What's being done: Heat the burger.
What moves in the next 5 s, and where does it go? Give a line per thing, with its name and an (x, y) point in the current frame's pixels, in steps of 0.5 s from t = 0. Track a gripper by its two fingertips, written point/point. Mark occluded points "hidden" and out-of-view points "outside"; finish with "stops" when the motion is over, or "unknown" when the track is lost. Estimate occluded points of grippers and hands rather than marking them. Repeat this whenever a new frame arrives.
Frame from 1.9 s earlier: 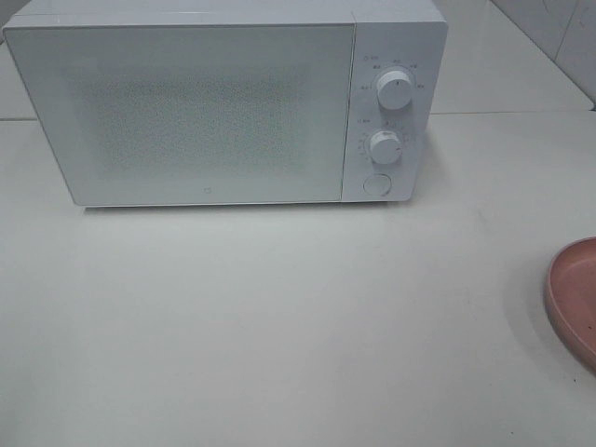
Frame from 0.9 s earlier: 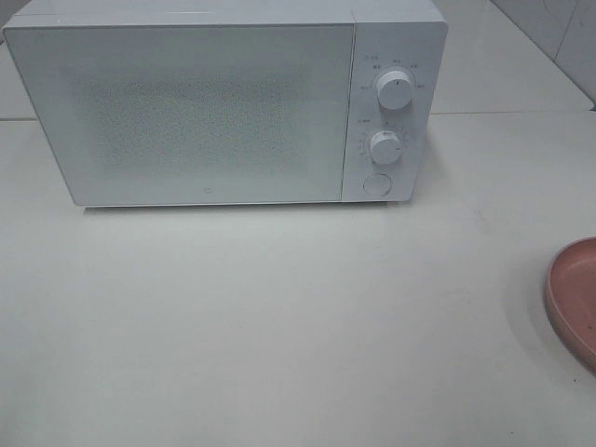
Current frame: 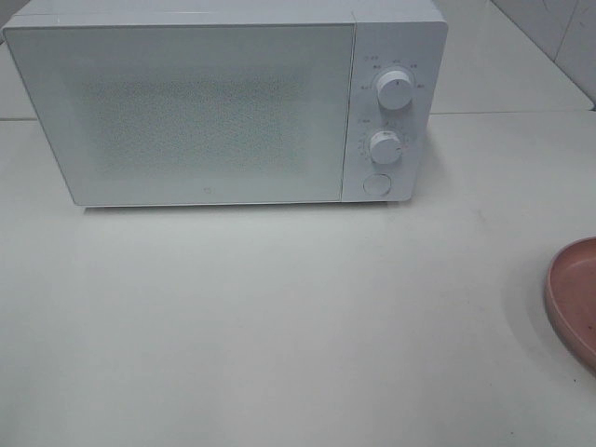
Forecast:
black robot gripper: outside outside (557, 95)/(562, 91) (480, 133)/(485, 126) (421, 162)/(426, 153) (392, 196)/(399, 188) (395, 222)/(400, 216) (405, 218)/(408, 212) (399, 227)/(401, 220) (383, 229)/(385, 223) (384, 211)/(386, 204)

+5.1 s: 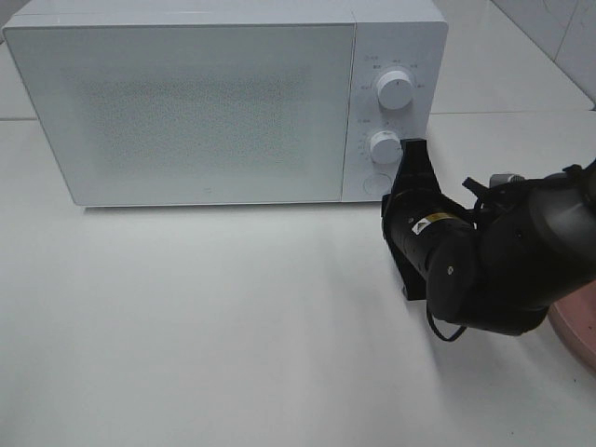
white microwave door: (194, 117) (194, 117) (194, 117) (194, 117) (194, 117) (191, 123) (176, 149) (134, 183) (78, 213) (56, 223) (56, 223)
black robot gripper: (386, 207)/(387, 200) (374, 197)/(376, 191) (374, 192)/(376, 186) (374, 188)/(376, 182) (374, 186)/(376, 181) (374, 185)/(376, 180) (373, 185)/(375, 180) (373, 185)/(375, 180) (373, 184)/(375, 178) (368, 182)/(370, 176) (364, 198)/(367, 193)

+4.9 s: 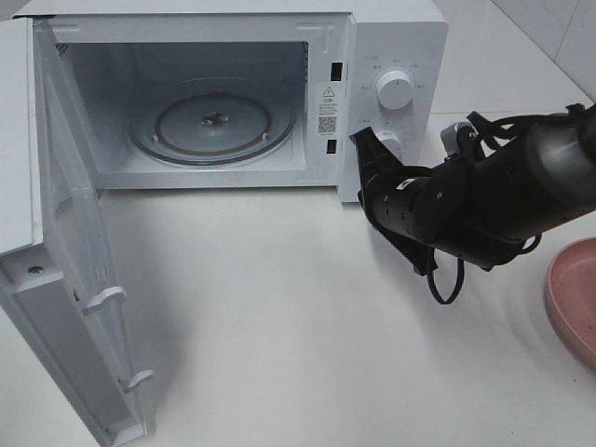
black robot gripper: (362, 198)/(365, 193) (370, 198)/(374, 192) (422, 233)/(441, 224) (485, 276)/(524, 265) (531, 288)/(572, 274) (548, 304)/(587, 289) (533, 332)/(571, 316) (533, 341)/(569, 325) (551, 336)/(570, 324) (563, 332)/(572, 322) (566, 329)/(574, 319)

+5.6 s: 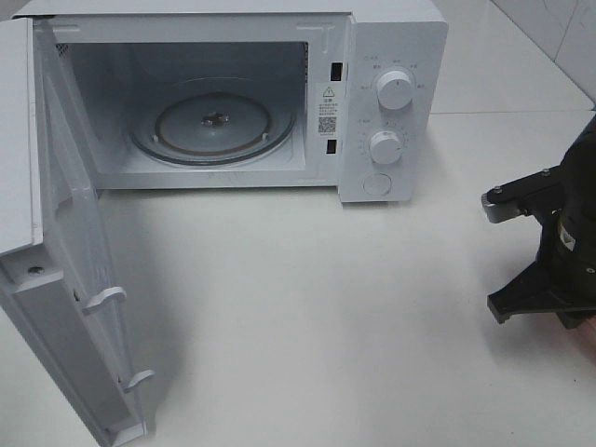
pink plate: (594, 294) hidden hidden (594, 291) (557, 274) (518, 257) (483, 256) (426, 252) (354, 241) (332, 241) (310, 240)
burger: hidden hidden hidden hidden hidden (536, 217) (501, 223) (433, 219) (349, 205) (322, 204) (296, 203)
black robot gripper: (570, 326)/(577, 315) (576, 332)/(583, 320) (583, 338)/(588, 326) (569, 347)/(573, 334) (530, 333)/(533, 320) (492, 318)/(494, 306) (461, 317)/(463, 305) (436, 307)/(438, 295) (391, 292)/(393, 280) (378, 289)/(379, 277) (364, 285)/(366, 273)

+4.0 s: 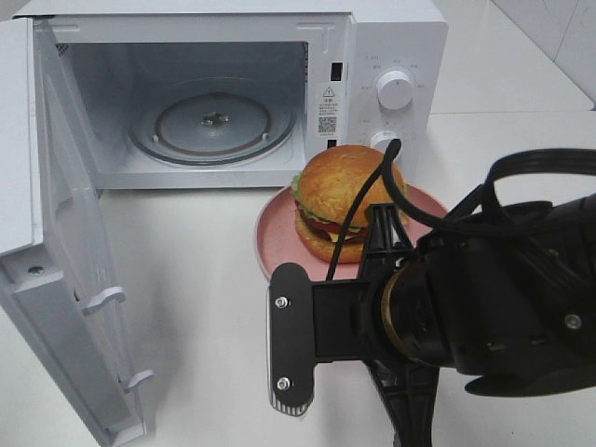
pink plate: (354, 241) (332, 241) (310, 240) (293, 237) (282, 223) (268, 197) (244, 176) (222, 156) (217, 142) (212, 128) (210, 115)
burger: (349, 205) (322, 204) (296, 203) (276, 200) (268, 185) (259, 159) (237, 141) (214, 122) (210, 108) (206, 95) (202, 83)
black robot gripper: (391, 292)/(393, 280) (378, 289)/(379, 277) (364, 285)/(366, 273) (352, 279)/(354, 267) (342, 263)/(344, 250) (328, 235)/(330, 223) (300, 210)/(302, 199) (271, 189)/(273, 178) (257, 175)/(259, 164) (243, 161)/(245, 151) (232, 150)/(234, 140)

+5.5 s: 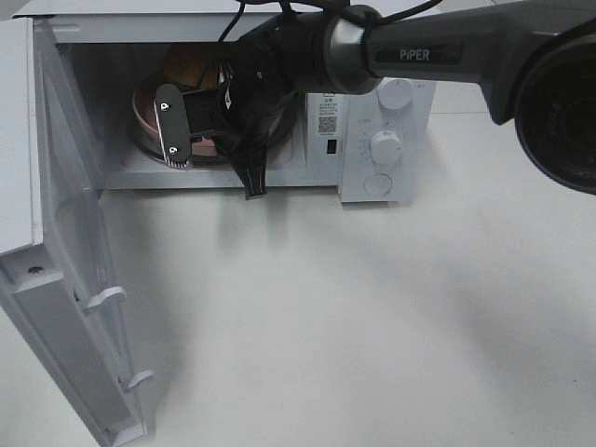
black robot gripper: (226, 148)/(228, 138) (226, 154)/(228, 139) (227, 159)/(229, 131) (240, 176)/(242, 142) (262, 196)/(264, 160) (298, 226)/(303, 189) (337, 255)/(352, 223) (399, 279)/(417, 248) (467, 290)/(493, 251) (515, 295)/(551, 253) outside

